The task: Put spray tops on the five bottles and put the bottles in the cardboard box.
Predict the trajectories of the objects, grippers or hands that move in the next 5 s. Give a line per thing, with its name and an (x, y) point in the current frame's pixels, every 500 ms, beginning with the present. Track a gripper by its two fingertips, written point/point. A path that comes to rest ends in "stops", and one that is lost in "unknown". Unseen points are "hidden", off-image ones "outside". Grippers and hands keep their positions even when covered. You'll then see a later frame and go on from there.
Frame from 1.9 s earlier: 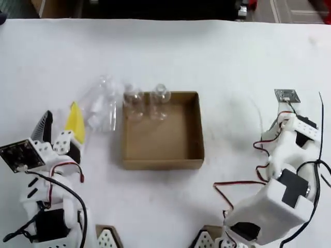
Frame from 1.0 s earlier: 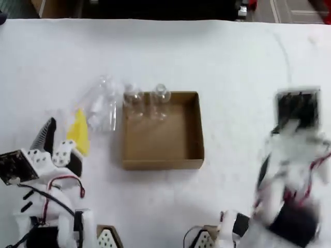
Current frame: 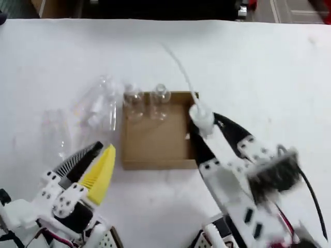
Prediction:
white spray top with tube: (193, 101) (169, 117) (145, 133) (126, 144) (137, 135) (147, 130) (139, 133) (139, 133) (139, 133) (140, 135) (141, 136)
left gripper: (100, 143)/(112, 145) (100, 137)/(119, 139) (99, 132)/(125, 134) (99, 127)/(130, 127) (101, 123)/(133, 123) (101, 123)/(133, 123) (86, 121)/(118, 117) (59, 118)/(90, 109) (42, 117)/(73, 103) stops
right gripper: (190, 120)/(212, 113) (170, 134)/(188, 124) (150, 148)/(164, 136) (135, 158)/(146, 144) (143, 152)/(151, 140) (160, 138)/(166, 133) (169, 128)/(176, 124) (152, 125)/(162, 121) (138, 129)/(150, 126) (133, 141)/(145, 139) (134, 142)/(145, 139)

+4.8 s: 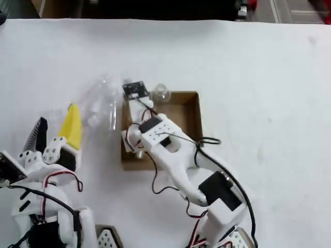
white spray top with tube: (141, 136) hidden hidden (170, 93) hidden hidden hidden hidden (268, 139) stops
right gripper: (134, 146)/(145, 144) (134, 135)/(145, 133) (139, 118)/(151, 114) (175, 86)/(190, 83) (253, 118)/(264, 121) (280, 137)/(287, 144) (277, 142)/(283, 149) (270, 137)/(282, 146) (260, 124)/(276, 130) (261, 130)/(272, 128) (265, 140)/(269, 130)

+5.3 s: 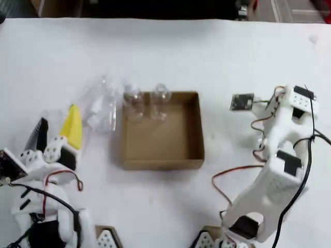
white spray top with tube: (270, 141) hidden hidden hidden (136, 111) (134, 116) (132, 121) (130, 124) (132, 124) (141, 114) (160, 79)
left gripper: (43, 117)/(73, 104) (43, 117)/(73, 104) (49, 117)/(70, 105) (105, 132)/(146, 144) (112, 134)/(152, 150) (107, 129)/(147, 142) (101, 124)/(141, 135) (98, 121)/(138, 130) stops
right gripper: (268, 146)/(268, 132) (264, 142)/(265, 133) (261, 103)/(266, 95) (207, 61)/(220, 56) (114, 91)/(130, 84) (116, 100)/(133, 93) (117, 108)/(135, 101) (118, 114)/(136, 106) (119, 113)/(137, 106) (127, 104)/(146, 97) (146, 66)/(167, 60)

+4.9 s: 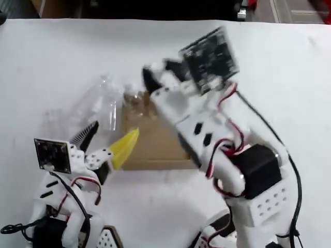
white spray top with tube: (159, 81) (164, 74) (170, 68) (169, 72) (166, 77) (164, 83) (163, 88) (162, 92) stops
left gripper: (97, 121)/(138, 129) (94, 118)/(135, 124) (91, 116)/(131, 120) (90, 115)/(130, 119) (90, 115)/(131, 119) (90, 115)/(131, 118) (90, 115)/(131, 118) (90, 115)/(131, 118) (91, 115)/(131, 119) (91, 115)/(131, 119) (72, 112)/(101, 115)
right gripper: (145, 67)/(165, 61) (153, 61)/(172, 57) (160, 54)/(178, 52) (160, 59)/(177, 56) (159, 66)/(173, 64) (157, 73)/(170, 71) (171, 63)/(194, 60) (184, 64)/(210, 62) (198, 83)/(215, 82) (212, 103)/(220, 103) (216, 106)/(222, 107)

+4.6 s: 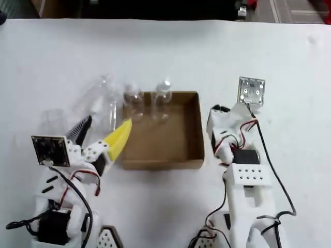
clear plastic bottle: (90, 100) (90, 100) (90, 100) (90, 100) (90, 100) (90, 99) (89, 96) (90, 93) (82, 87) (70, 81) (39, 58)
left gripper: (91, 115)/(131, 119) (67, 112)/(94, 114) (44, 108)/(57, 109) (39, 101)/(46, 100) (61, 92)/(73, 91) (71, 90)/(91, 90) (72, 88)/(98, 89) (78, 87)/(98, 92) (73, 84)/(92, 90) (61, 80)/(80, 85) (28, 63)/(55, 70)

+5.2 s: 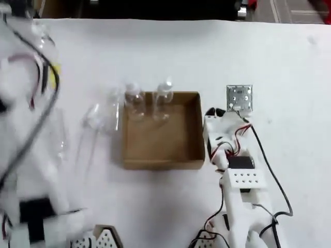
clear plastic bottle: (38, 59) (56, 102) (84, 127) (120, 139) (137, 145) (137, 146) (138, 147) (140, 147) (141, 147) (140, 149) (149, 185)
left gripper: (23, 63)/(57, 68) (45, 97)/(81, 101) (78, 114)/(110, 119) (115, 126)/(142, 138) (131, 133)/(156, 149) (132, 134)/(154, 152) (132, 136)/(154, 154) (134, 135)/(157, 154) (134, 135)/(157, 154) (129, 134)/(156, 156) (126, 134)/(154, 153)
right gripper: (213, 107)/(217, 108) (213, 107)/(217, 108) (213, 106)/(217, 106) (199, 116)/(207, 113) (161, 142)/(166, 137) (148, 141)/(153, 128) (145, 143)/(148, 128) (148, 139)/(150, 128) (148, 138)/(151, 128) (147, 139)/(149, 129) (149, 131)/(152, 121)

